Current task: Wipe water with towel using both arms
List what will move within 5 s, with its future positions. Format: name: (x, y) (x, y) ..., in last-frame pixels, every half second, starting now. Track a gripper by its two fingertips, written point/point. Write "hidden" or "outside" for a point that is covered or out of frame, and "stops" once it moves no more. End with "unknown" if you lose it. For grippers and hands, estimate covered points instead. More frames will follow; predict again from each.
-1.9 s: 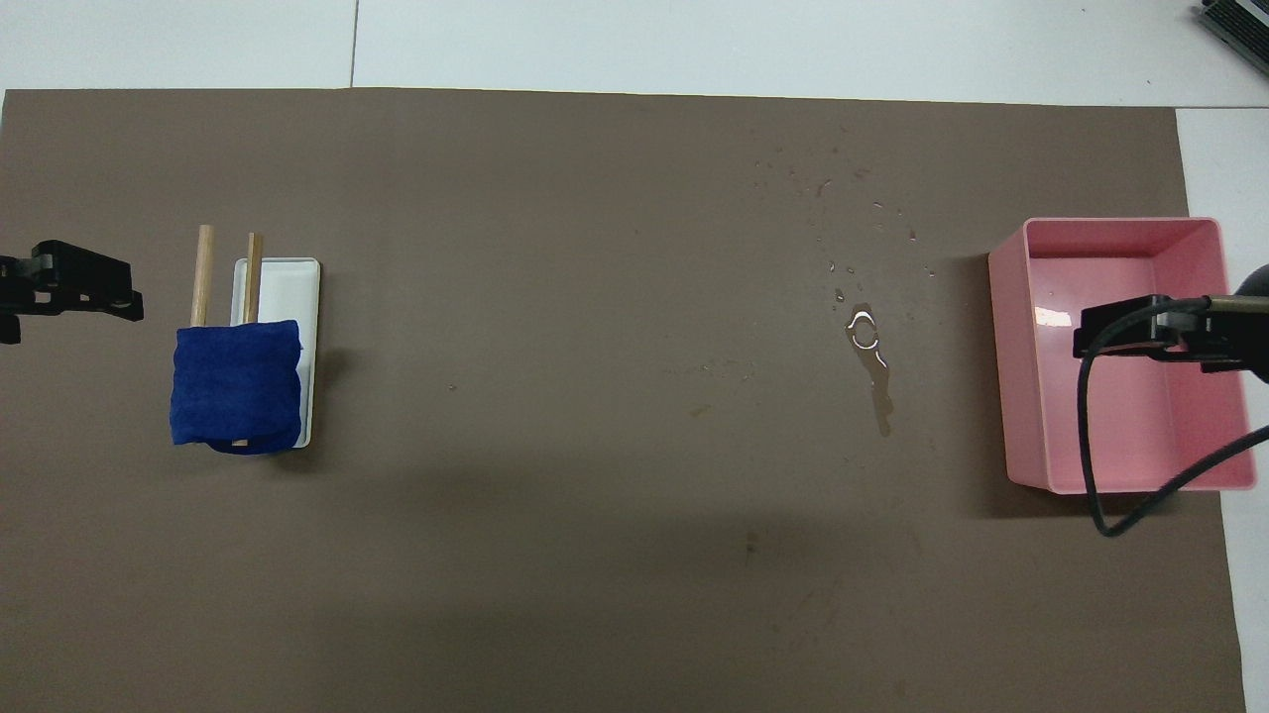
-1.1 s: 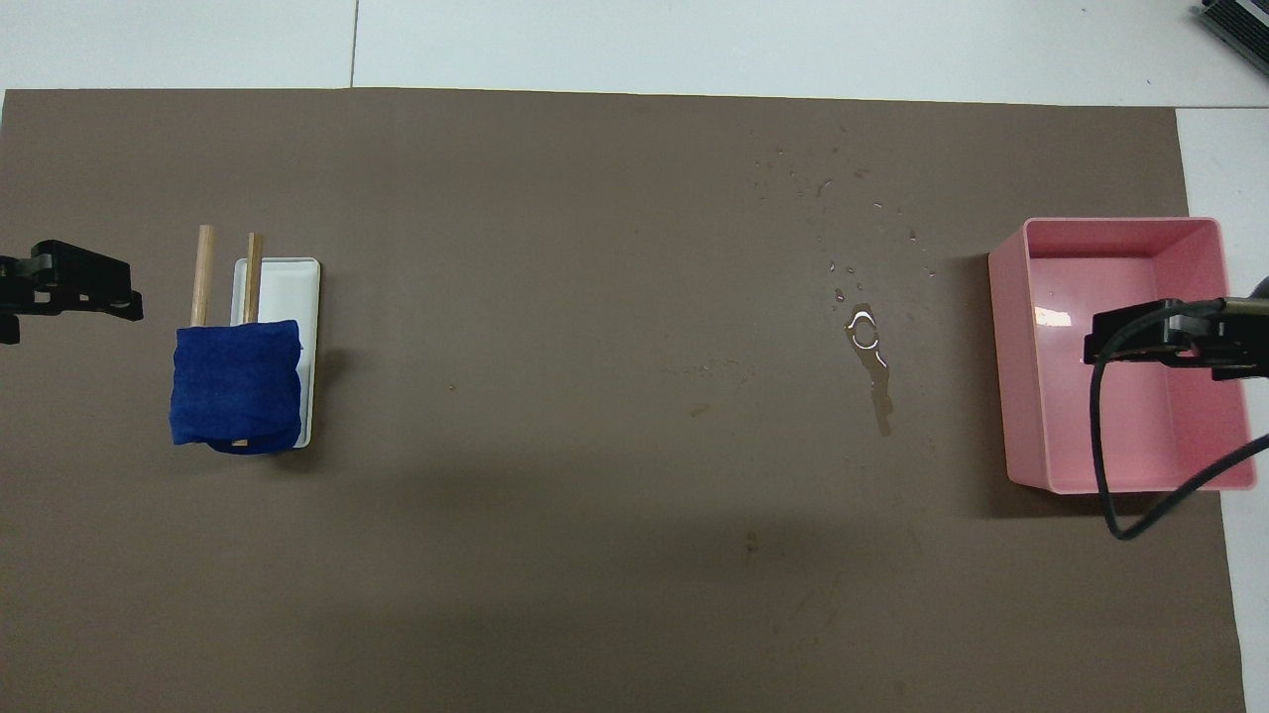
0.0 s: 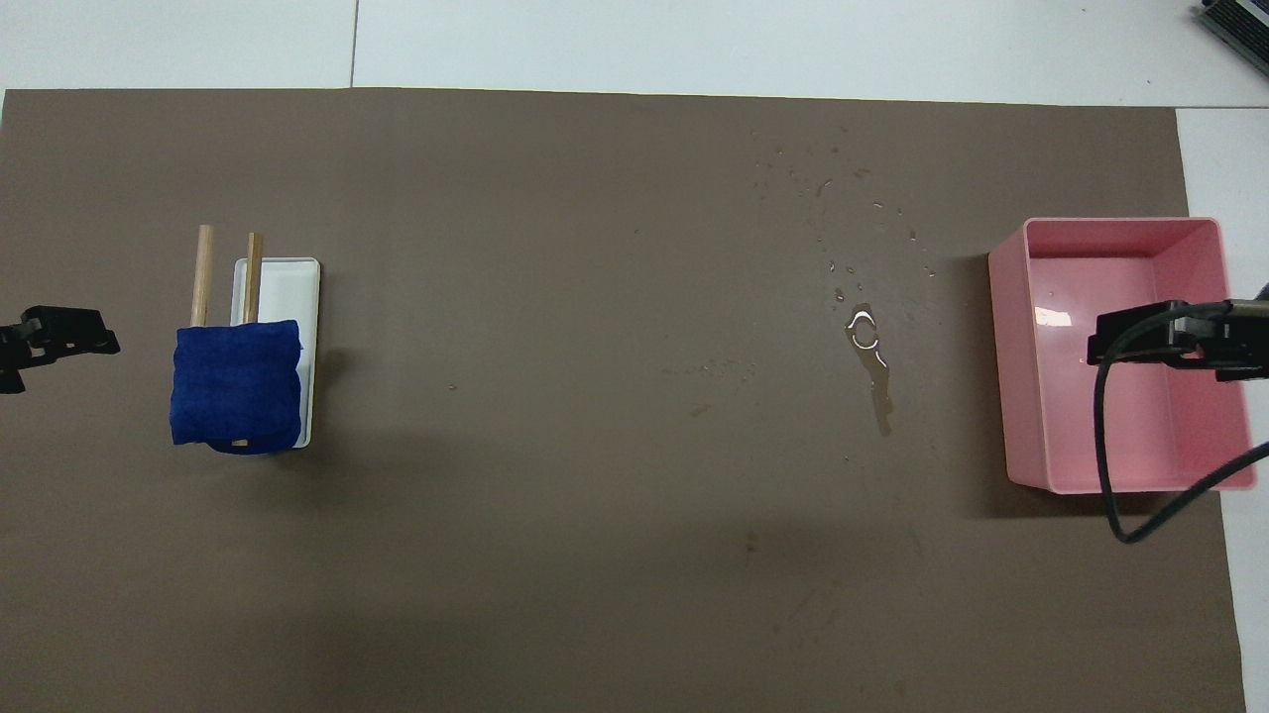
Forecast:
robot's left gripper: (111, 344)/(23, 383) (202, 363)/(125, 404) (239, 386)/(159, 407) (227, 393)/(176, 405) (212, 397)/(188, 403) (213, 395)/(189, 401) (213, 394)/(186, 401) (196, 386)/(175, 392) (227, 377)/(147, 402) (220, 385)/(170, 401) (193, 392)/(187, 394)

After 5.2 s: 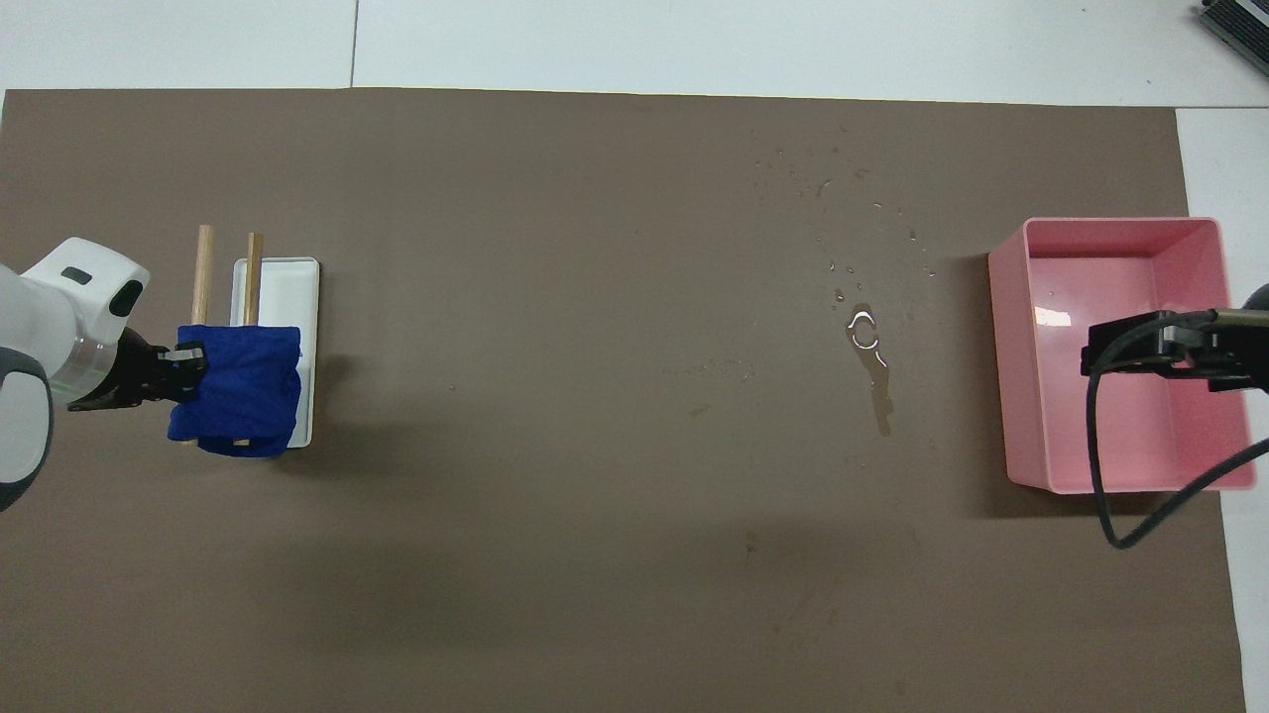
blue towel: (236, 390) (213, 372) (220, 347) (346, 339) (487, 337) (597, 308) (666, 280) (687, 279) (679, 286) (667, 277) (800, 232)
robot's left gripper: (190, 390)/(185, 392) (159, 368)/(154, 371) (153, 340)/(148, 343) (305, 328)/(302, 333) (454, 334)/(453, 341) (559, 299)/(561, 306) (620, 244)/(623, 251) (647, 245)/(650, 252) (649, 240)/(656, 259) (551, 163)/(568, 279) (340, 170)/(314, 281)
robot's right gripper: (1209, 376)/(1089, 362) (1208, 378)/(1088, 364) (1191, 378)/(1075, 356) (1054, 388)/(966, 327) (854, 384)/(811, 283) (742, 367)/(730, 253) (689, 349)/(684, 240) (674, 318)/(672, 249) (684, 283)/(683, 270) (710, 268)/(708, 255) (841, 218)/(838, 207)

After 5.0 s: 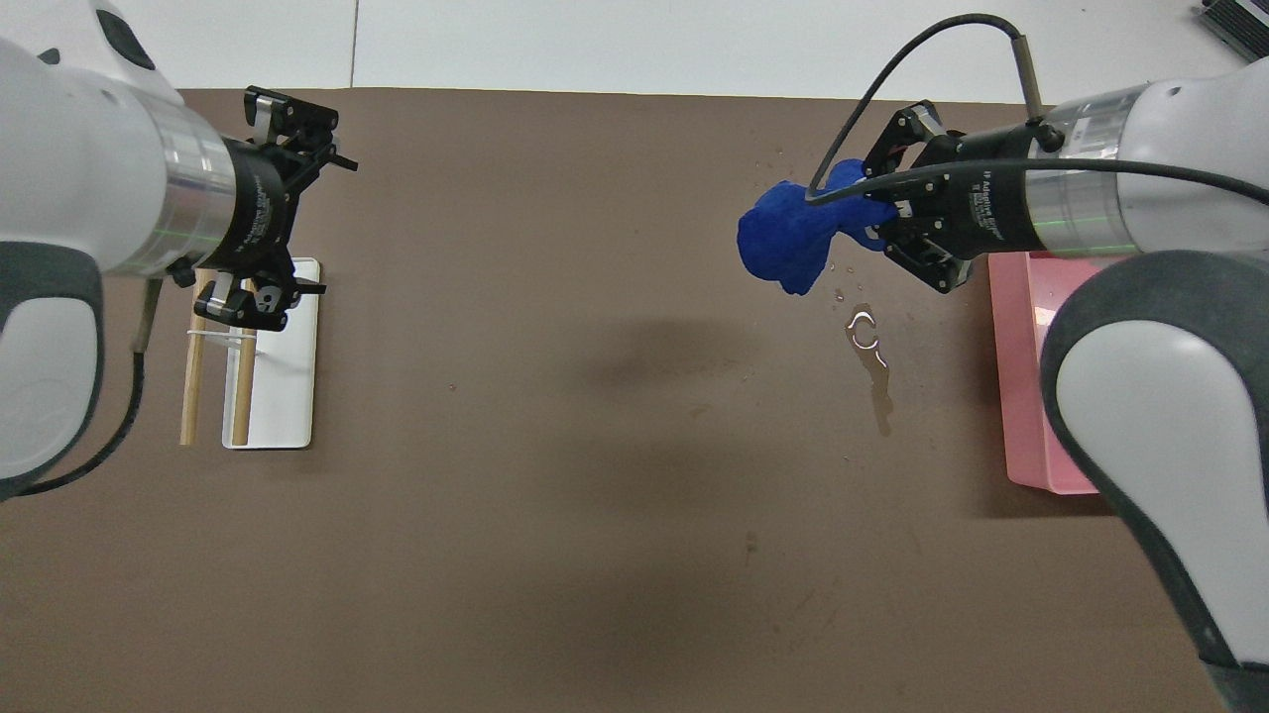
blue towel: (807, 230) (847, 186) (822, 210) (839, 270) (872, 329) (905, 395) (927, 448) (1015, 421) (1139, 359) (1128, 392) (1105, 412)
robot's left gripper: (334, 173)/(305, 283) (224, 276)/(143, 352) (116, 345)/(10, 387) (136, 389)/(28, 414) (145, 390)/(37, 411) (117, 376)/(6, 391) (119, 362)/(9, 372) (130, 338)/(21, 345) (153, 341)/(46, 345) stops
robot's right gripper: (849, 216)/(846, 205) (870, 169)/(866, 161) (841, 204)/(837, 197) (862, 302)/(858, 296) (893, 365)/(889, 360) (944, 431)/(938, 426) (950, 466)/(943, 461) (1034, 417)/(1026, 411) (1191, 349)/(1182, 345) (1165, 402)/(1157, 399) (1152, 404)/(1125, 394)

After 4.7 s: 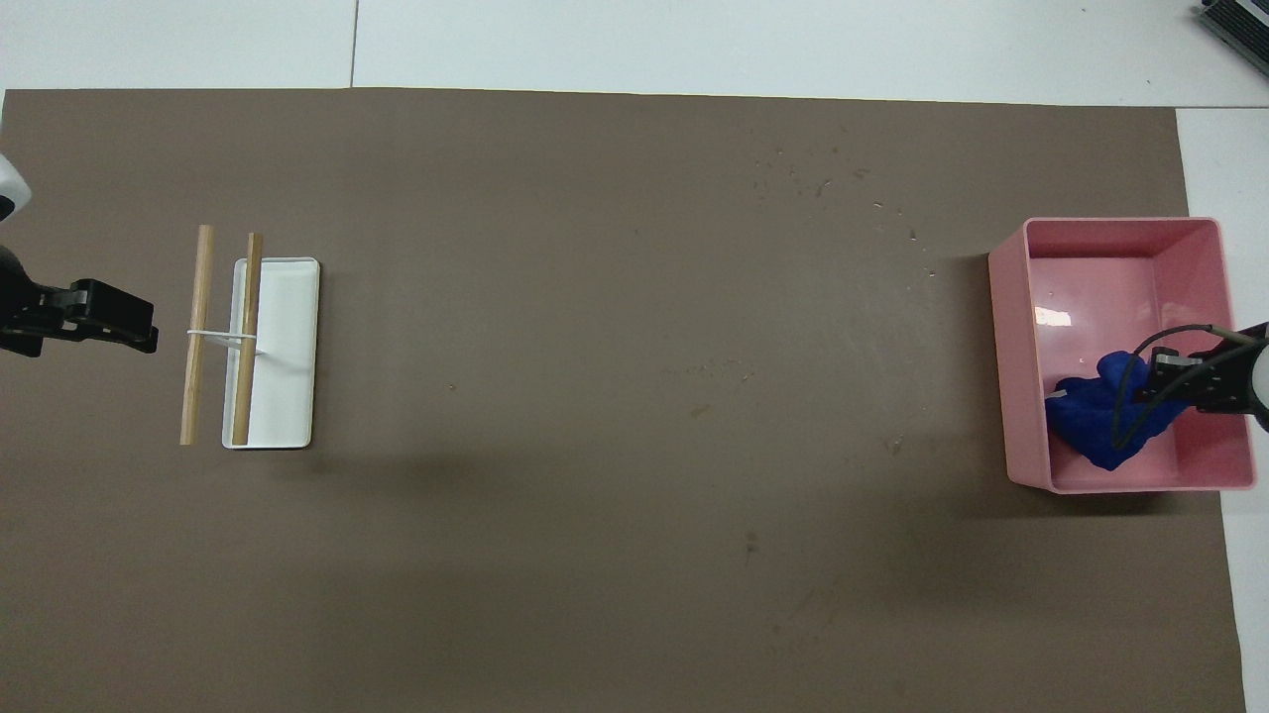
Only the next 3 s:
robot's right gripper: (1146, 401)/(1138, 398) (1175, 402)/(1119, 383) (1198, 357)/(1109, 342) (1221, 328)/(1106, 315) (1243, 324)/(1125, 309) (1234, 341)/(1119, 330) (1211, 343)/(1101, 332)

